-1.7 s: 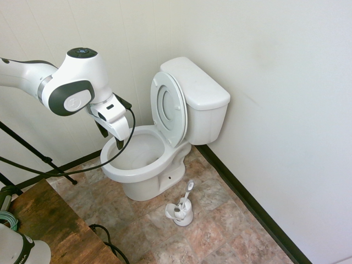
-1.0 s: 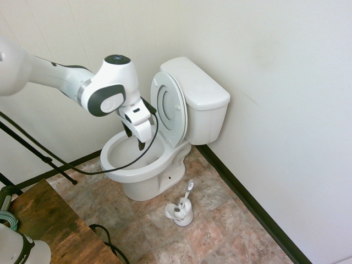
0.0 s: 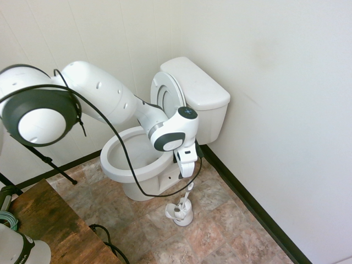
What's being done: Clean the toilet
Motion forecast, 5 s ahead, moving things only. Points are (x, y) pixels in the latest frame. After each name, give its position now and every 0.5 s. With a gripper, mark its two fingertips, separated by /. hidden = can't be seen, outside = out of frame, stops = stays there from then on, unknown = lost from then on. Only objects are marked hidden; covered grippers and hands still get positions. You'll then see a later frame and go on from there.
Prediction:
white toilet brush: (184, 200) (184, 200) (184, 200) (184, 200) (184, 200) (184, 200) (183, 200) (180, 198) (179, 194) (173, 177) (153, 147)
robot gripper: (175, 163)/(180, 178) (179, 170)/(184, 185) (183, 178)/(188, 192) (186, 180)/(189, 193) (187, 182)/(191, 194) (187, 184)/(190, 192) (186, 188)/(188, 190) (181, 185)/(182, 188) (178, 180)/(180, 183) (168, 163)/(170, 165) (144, 132)/(146, 135)

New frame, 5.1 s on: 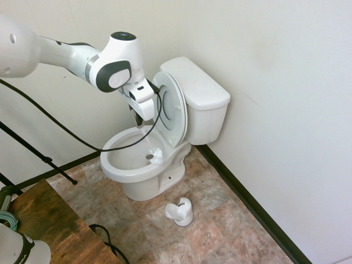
white toilet brush: (147, 139) (142, 137) (144, 137) (145, 137) (141, 137) (131, 140) (125, 145) (129, 150) (136, 156) (143, 152) (146, 144)
robot gripper: (137, 123)/(139, 126) (132, 122)/(134, 124) (134, 123)/(136, 125) (136, 124)/(138, 126) (130, 123)/(132, 125) (115, 128)/(118, 130) (108, 136)/(111, 138) (113, 143)/(115, 146) (122, 151)/(124, 153) (132, 144)/(134, 146) (137, 134)/(139, 136)

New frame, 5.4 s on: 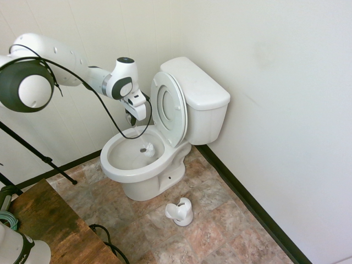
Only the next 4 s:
white toilet brush: (140, 136) (140, 126) (151, 140) (163, 169) (166, 186) (171, 190) (175, 195) (180, 198) (182, 200)
robot gripper: (131, 124)/(133, 126) (129, 112)/(131, 115) (140, 124)/(143, 127) (155, 153)/(157, 155) (162, 170)/(163, 173) (168, 176)/(170, 179) (174, 182)/(176, 184) (181, 186)/(182, 189) (184, 188)/(186, 190)

